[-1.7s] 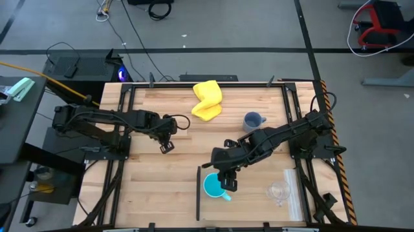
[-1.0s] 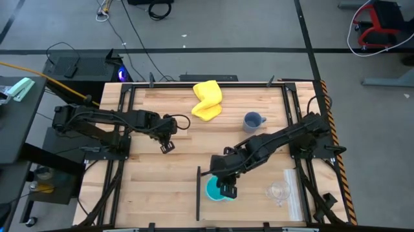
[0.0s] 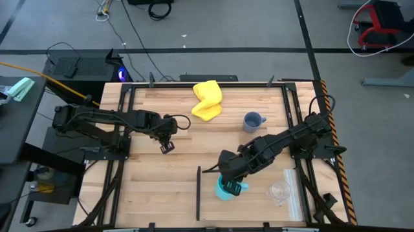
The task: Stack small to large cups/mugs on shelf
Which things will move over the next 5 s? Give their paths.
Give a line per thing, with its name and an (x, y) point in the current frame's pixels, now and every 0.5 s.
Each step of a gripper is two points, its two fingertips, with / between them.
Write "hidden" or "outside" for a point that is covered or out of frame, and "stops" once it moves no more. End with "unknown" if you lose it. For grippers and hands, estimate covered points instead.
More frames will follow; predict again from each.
turquoise mug: (228, 188) (235, 190) (241, 193) (244, 195) (245, 196) (246, 195) stops
robot's left gripper: (169, 136)/(169, 136) (171, 136)/(171, 136) (172, 136)/(172, 136) (175, 135)/(175, 136) (177, 134)/(177, 135) stops
robot's right gripper: (231, 177)/(231, 176) (242, 175)/(243, 175) (253, 188)/(253, 188) (253, 188)/(254, 188) (257, 192)/(257, 192) (259, 192)/(260, 192) (257, 190)/(258, 190) (256, 190)/(260, 189) (254, 188)/(258, 187) (255, 189)/(259, 188) (257, 191)/(260, 190)

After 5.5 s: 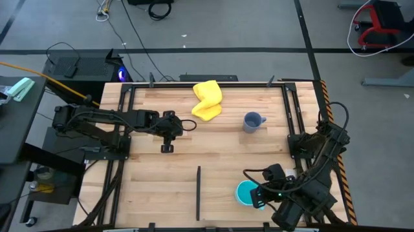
robot's left gripper: (179, 134)/(179, 135) (179, 134)/(179, 134) (180, 134)/(180, 134) (180, 144)/(180, 145) (180, 146)/(180, 147) (180, 146)/(180, 147) (184, 151)/(184, 151) (190, 180)/(189, 180) (204, 194)/(204, 195) (221, 203)/(221, 203) (231, 196)/(231, 196)
robot's right gripper: (259, 190)/(261, 189) (274, 199)/(275, 198) (274, 202)/(274, 202) (263, 201)/(263, 201) (261, 206)/(261, 206) (259, 211)/(259, 211) (257, 207)/(257, 207) (265, 198)/(265, 198) (257, 188)/(257, 188) (258, 190)/(258, 190) (261, 192)/(261, 192)

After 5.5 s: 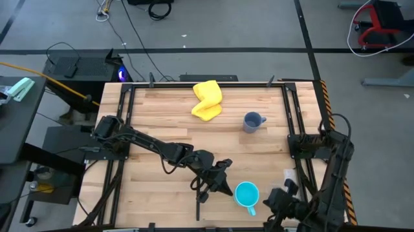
robot's left gripper: (232, 195)/(232, 195) (235, 193)/(235, 193) (236, 190)/(236, 191) (237, 186)/(237, 187) (229, 179)/(229, 179) (201, 152)/(201, 154) (191, 142)/(191, 143) (188, 137)/(188, 137) (193, 132)/(193, 133) stops
robot's right gripper: (265, 202)/(265, 202) (260, 209)/(260, 209) (257, 210)/(257, 210) (257, 210)/(257, 210) (262, 209)/(262, 208) (256, 183)/(256, 182) (250, 124)/(250, 123) (270, 98)/(270, 97) (260, 109)/(261, 109) (255, 114)/(258, 111) (256, 114)/(259, 112)

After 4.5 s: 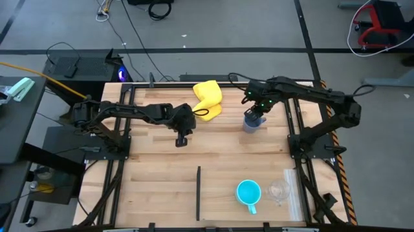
small gray-blue mug: (253, 122) (253, 122) (253, 122) (251, 122) (250, 124) (248, 126) (245, 129) (240, 134) (236, 138) (234, 140) (232, 142)
robot's left gripper: (192, 133)/(192, 133) (192, 133)/(192, 133) (191, 133)/(191, 133) (191, 133)/(191, 133) (191, 133)/(191, 133) (191, 133)/(191, 133) (191, 133)/(191, 133) (191, 133)/(191, 133) (191, 133)/(191, 133) (201, 143)/(201, 143) (201, 143)/(201, 144)
robot's right gripper: (255, 114)/(258, 111) (256, 114)/(259, 112) (257, 118)/(260, 116) (256, 117)/(259, 115) (255, 119)/(256, 119) (253, 120)/(256, 118) (252, 123)/(255, 121) (246, 131)/(249, 129) (238, 140)/(241, 139) (239, 138)/(241, 136) (254, 139)/(255, 139)

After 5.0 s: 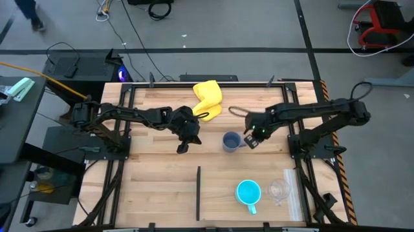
small gray-blue mug: (232, 142) (230, 141) (224, 140) (224, 140) (223, 138) stops
robot's left gripper: (201, 143)/(201, 144) (200, 144)/(200, 144) (200, 143)/(200, 144) (200, 143)/(200, 144) (200, 143)/(200, 144) (200, 143)/(200, 144) (211, 131)/(211, 133) (214, 125)/(214, 130) (217, 128)/(217, 133) (216, 125)/(217, 130) (219, 126)/(219, 131)
robot's right gripper: (254, 139)/(255, 139) (245, 146)/(245, 146) (232, 149)/(232, 149) (238, 145)/(238, 145) (231, 147)/(231, 147) (230, 148)/(230, 148) (240, 143)/(240, 142) (247, 135)/(249, 133) (249, 133)/(250, 131) stops

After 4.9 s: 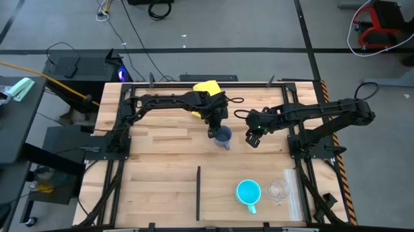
small gray-blue mug: (223, 137) (220, 136) (217, 136) (213, 136) (212, 136) (210, 141) (209, 156) (212, 174) (214, 185) (216, 187) (217, 189)
robot's left gripper: (218, 126)/(219, 131) (217, 125)/(218, 129) (217, 126)/(218, 127) (214, 127)/(214, 128) (210, 126)/(210, 127) (212, 126)/(212, 127) (210, 143)/(210, 144) (215, 158)/(215, 159) (220, 175)/(219, 176) stops
robot's right gripper: (249, 131)/(250, 128) (248, 130)/(250, 128) (248, 130)/(250, 128) (248, 129)/(249, 127) (246, 128)/(247, 125) (249, 120)/(250, 117) (260, 121)/(260, 119) stops

